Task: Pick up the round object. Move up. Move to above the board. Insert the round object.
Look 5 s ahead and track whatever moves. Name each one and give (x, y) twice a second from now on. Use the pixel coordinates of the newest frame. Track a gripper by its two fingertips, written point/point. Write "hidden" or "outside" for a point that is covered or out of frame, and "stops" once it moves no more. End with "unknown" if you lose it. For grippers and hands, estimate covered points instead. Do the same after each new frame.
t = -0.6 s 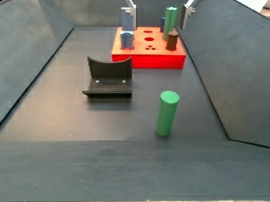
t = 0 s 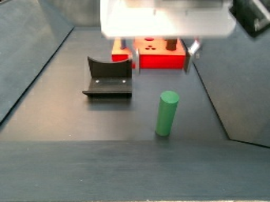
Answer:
green cylinder: (167, 113) (167, 113) (167, 113) (167, 113) (168, 113) (168, 103) (169, 88) (170, 73) (173, 48) (174, 22) (163, 0)
gripper: (141, 75)/(182, 74) (142, 100)/(185, 100) (144, 112)/(186, 112) (156, 113)/(174, 113) (157, 113)/(176, 113) (159, 113)/(178, 113) (161, 97)/(181, 97) (158, 77)/(181, 79) (158, 48)/(184, 51) (160, 11)/(188, 13) outside

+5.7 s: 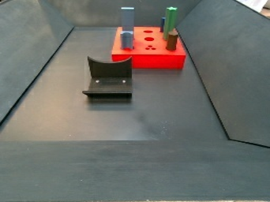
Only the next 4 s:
green cylinder: hidden hidden hidden hidden (142, 5) (147, 13) (152, 21) (151, 23) (149, 27)
gripper: outside outside outside outside outside (146, 7)/(157, 8) (147, 17)/(157, 19) (147, 21)/(157, 23) (143, 25)/(153, 28)

